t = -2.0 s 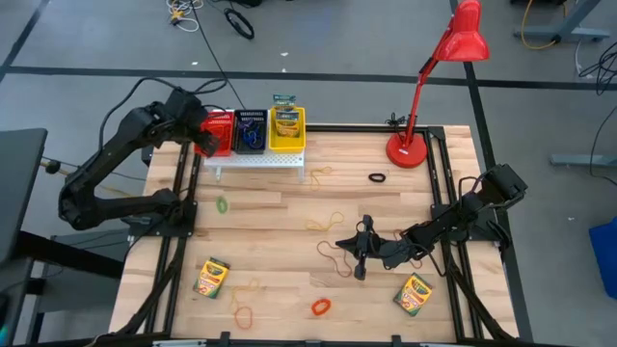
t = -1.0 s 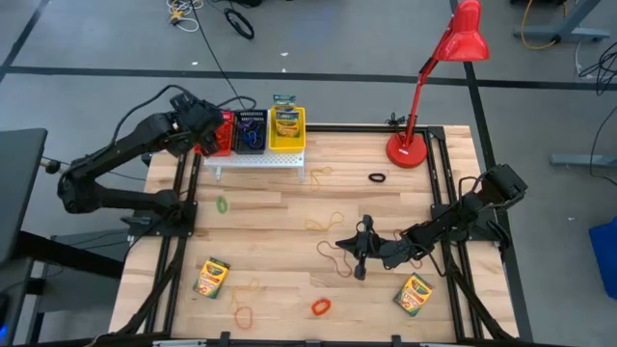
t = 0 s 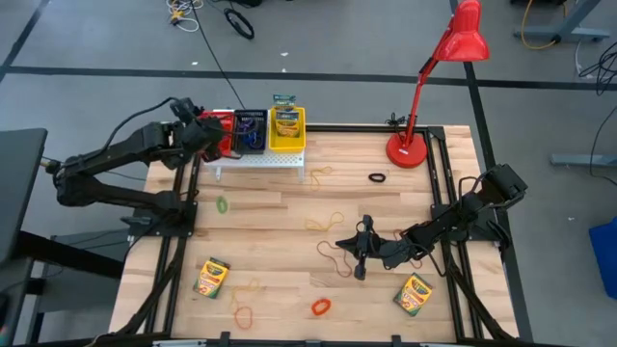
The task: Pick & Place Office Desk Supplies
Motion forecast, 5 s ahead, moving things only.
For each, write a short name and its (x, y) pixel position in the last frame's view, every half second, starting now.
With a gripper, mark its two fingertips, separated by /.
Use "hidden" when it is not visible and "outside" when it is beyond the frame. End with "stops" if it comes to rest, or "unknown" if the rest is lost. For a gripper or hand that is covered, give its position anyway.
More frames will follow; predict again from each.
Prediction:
robot's left gripper: (203, 109)/(213, 126) (204, 126)/(213, 142) (234, 183)/(235, 189) (249, 234)/(249, 235) (263, 259)/(263, 259) (278, 258)/(277, 259) (287, 250)/(287, 251) (289, 251)/(289, 252) (288, 252)/(288, 252) (282, 260)/(282, 265) (250, 279)/(249, 288)

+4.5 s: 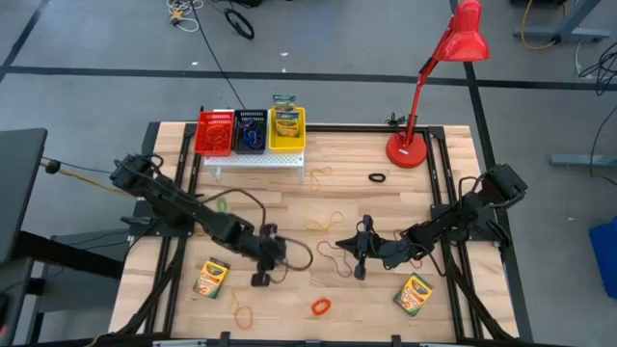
yellow rubber band: (243, 293) hidden hidden hidden hidden hidden hidden (214, 132) (215, 133) (218, 136) (221, 140)
robot's left gripper: (282, 260)/(282, 265) (250, 279)/(249, 288) (244, 283)/(244, 291) (246, 280)/(246, 280) (250, 251)/(250, 252) (251, 193)/(251, 193) (234, 149)/(234, 149) (213, 116)/(213, 116) (211, 128)/(214, 130) (205, 116)/(215, 124) (214, 121)/(219, 127)

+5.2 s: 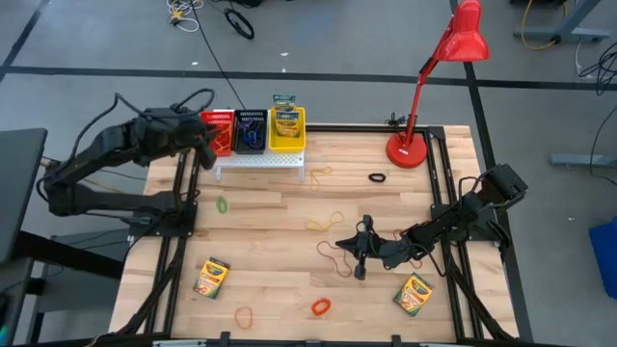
robot's left gripper: (219, 126)/(222, 130) (237, 143)/(239, 146) (253, 168)/(254, 172) (253, 206)/(254, 207) (233, 213)/(237, 217) (222, 208)/(228, 213) (228, 220)/(229, 220) (249, 231)/(249, 232) (260, 234)/(260, 234) (265, 227)/(265, 228) (258, 155)/(258, 156)

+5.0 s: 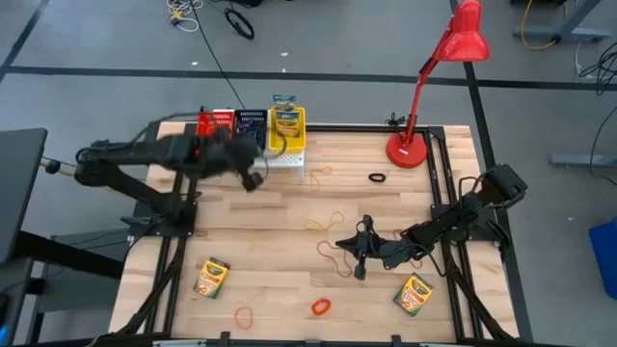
robot's left gripper: (258, 155)/(258, 156) (247, 132)/(248, 133) (249, 131)/(254, 137) (253, 141)/(256, 148) (274, 188)/(274, 189) (281, 202)/(281, 203) (286, 204)/(286, 205) (286, 203)/(286, 204) (290, 205)/(290, 206) (291, 206)/(291, 207) (290, 211)/(290, 212)
robot's right gripper: (336, 244)/(336, 243) (336, 244)/(336, 243) (336, 244)/(336, 243) (336, 244)/(336, 243) (336, 244)/(336, 243) (336, 244)/(336, 243) (336, 244)/(336, 243) (336, 244)/(336, 243) (333, 238)/(333, 238) (336, 241)/(336, 240) (364, 223)/(364, 223)

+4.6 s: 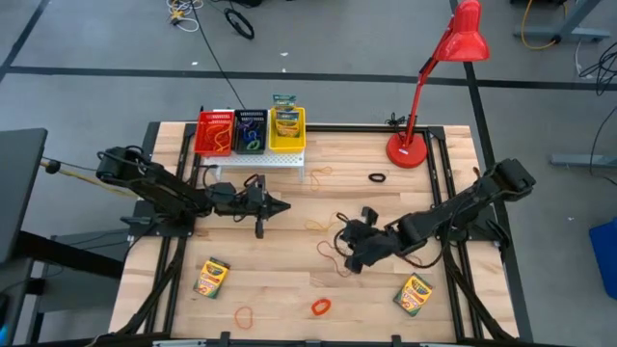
red rubber band: (407, 250) (407, 250) (407, 250) (407, 250) (393, 245) (380, 241) (364, 239) (352, 244) (351, 250) (353, 253) (340, 251)
robot's left gripper: (291, 206)/(291, 207) (290, 211)/(290, 212) (290, 213)/(290, 214) (290, 213)/(290, 214) (290, 213)/(290, 214) (290, 216)/(290, 217) (290, 217)/(290, 218) (290, 217)/(290, 218) (290, 217)/(290, 218) (291, 224)/(291, 227) (312, 237)/(310, 247)
robot's right gripper: (340, 238)/(340, 237) (374, 216)/(374, 215) (390, 229)/(395, 224) (400, 239)/(405, 234) (399, 236)/(400, 235) (376, 228)/(376, 228) (365, 232)/(365, 232) (346, 238)/(346, 238) (367, 246)/(367, 246) (353, 250)/(353, 250) (339, 246)/(339, 246)

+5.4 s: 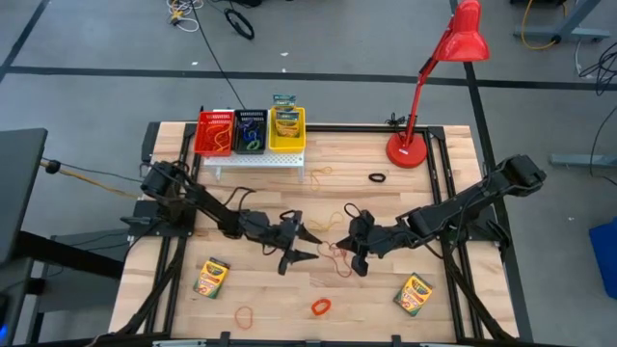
red rubber band: (337, 251) (330, 253) (328, 254) (328, 254) (327, 254) (304, 233) (266, 192) (219, 147) (212, 135) stops
robot's left gripper: (322, 243)/(319, 256) (322, 239)/(319, 255) (326, 242)/(323, 258) (325, 241)/(324, 257) (323, 248)/(323, 248) (305, 229)/(305, 230) (271, 191)/(271, 191) (221, 129)/(221, 130) (214, 115)/(215, 115) (208, 120)/(213, 124) (199, 120)/(209, 130)

